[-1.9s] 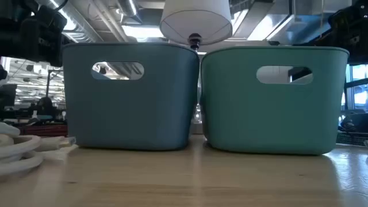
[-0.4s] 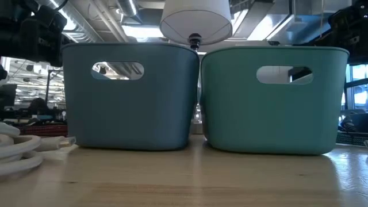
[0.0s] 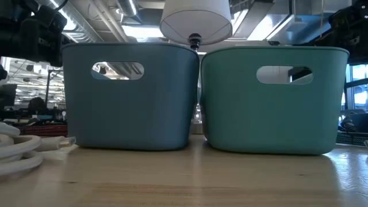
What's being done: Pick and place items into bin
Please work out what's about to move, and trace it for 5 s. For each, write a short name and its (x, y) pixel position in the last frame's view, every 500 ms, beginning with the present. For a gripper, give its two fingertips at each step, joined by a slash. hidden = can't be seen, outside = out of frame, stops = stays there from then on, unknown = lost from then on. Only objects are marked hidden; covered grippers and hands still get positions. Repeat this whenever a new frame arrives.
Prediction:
left gripper: (89, 56)/(83, 58) (90, 55)/(84, 56) (95, 44)/(90, 46) (103, 34)/(98, 36) (103, 54)/(95, 56) (115, 70)/(103, 74) (124, 94)/(107, 98) (125, 122)/(103, 124) (122, 132)/(105, 133) (115, 132)/(110, 133) (116, 95)/(112, 96)
right gripper: (291, 45)/(297, 48) (293, 44)/(299, 41) (297, 38)/(300, 33) (291, 27)/(294, 24) (284, 42)/(288, 38) (281, 43)/(284, 39) (275, 42)/(279, 40) (275, 49)/(281, 51) (269, 42)/(275, 44) (271, 45)/(277, 47) (280, 59)/(285, 61)

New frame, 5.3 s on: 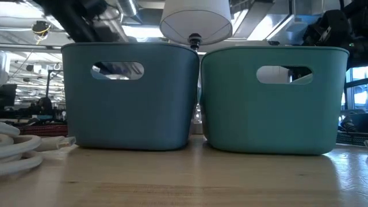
purple coiled cable: (112, 71) (121, 36) (141, 37) hidden (158, 25) (134, 37) (141, 67) hidden hidden hidden hidden
left gripper: (117, 72)/(113, 74) (131, 38)/(126, 39) (145, 58)/(141, 60) (150, 81)/(145, 82) (169, 27)/(164, 28) (152, 44)/(147, 44) (157, 77)/(151, 77) (155, 91)/(144, 91) (154, 106)/(136, 106) (151, 107)/(130, 107) (147, 55)/(132, 55)
right gripper: (285, 67)/(290, 69) (283, 66)/(289, 68) (282, 64)/(288, 66) (281, 60)/(286, 63) (281, 60)/(286, 64) (278, 64)/(284, 67) (269, 67)/(275, 67) (269, 67)/(275, 67) (269, 68)/(275, 68) (269, 68)/(275, 68) (271, 71)/(275, 70)

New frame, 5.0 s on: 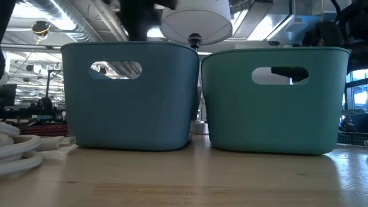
blue plastic bin: (131, 95) (131, 95) (131, 95) (131, 95) (131, 95) (131, 95) (131, 95) (131, 95) (127, 95) (122, 95) (122, 95)
red braided cable: (41, 131) (41, 131) (41, 131) (41, 131) (41, 130) (37, 110) (58, 52) (105, 32) (120, 69) hidden hidden
left gripper: (147, 55)/(132, 55) (79, 39)/(72, 38) (38, 77)/(27, 76) (17, 116)/(1, 115) (12, 130)/(1, 129) (9, 112)/(3, 112) (46, 53)/(40, 53) (109, 34)/(103, 34) (129, 88)/(124, 88) (140, 114)/(129, 114) (146, 116)/(128, 116)

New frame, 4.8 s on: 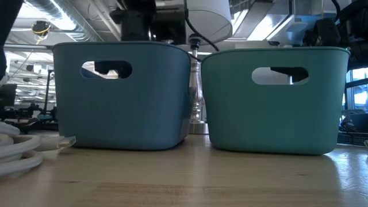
left gripper: (144, 118)/(127, 118) (150, 113)/(130, 113) (151, 88)/(132, 88) (149, 51)/(135, 50) (147, 14)/(137, 12) outside outside outside outside outside outside
right gripper: (270, 68)/(275, 68) (270, 68)/(275, 68) (272, 65)/(277, 66) (275, 61)/(281, 62) (279, 56)/(285, 59) (298, 40)/(305, 41) (320, 24)/(331, 26) (343, 31)/(353, 34) (342, 68)/(344, 68) (341, 104)/(334, 102) (340, 122)/(329, 119)

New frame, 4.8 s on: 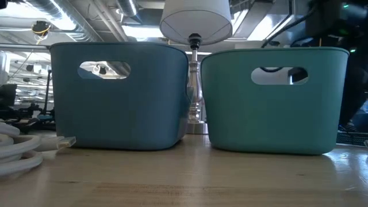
green plastic bin: (274, 101) (274, 101) (273, 101) (273, 101) (273, 101) (273, 101) (281, 98) (288, 99) stops
teal braided cable: (352, 139) (352, 139) (352, 139) (352, 139) (352, 139) (352, 139) (352, 139) (354, 139) (357, 133) hidden hidden
right gripper: (340, 126)/(329, 123) (340, 115)/(330, 112) (342, 105)/(333, 103) (364, 99)/(367, 102) (361, 84)/(367, 89) (348, 93)/(366, 93) (340, 114)/(362, 112) (346, 132)/(359, 132) (352, 130)/(358, 130) outside outside

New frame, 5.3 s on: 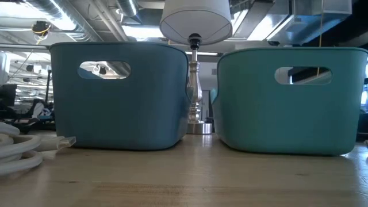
blue plastic bin: (120, 95) (120, 95) (120, 95) (120, 95) (120, 95) (120, 95) (116, 95) (110, 95) (106, 95) (95, 95) (97, 95)
teal braided cable: hidden hidden hidden hidden hidden (129, 7) (132, 19) (135, 35) (145, 53) (141, 75) hidden
left gripper: outside outside outside outside outside (132, 10)/(127, 10) (129, 27)/(123, 27) (125, 48)/(119, 48) (138, 63)/(132, 63) (144, 91)/(135, 92) (154, 101)/(139, 102)

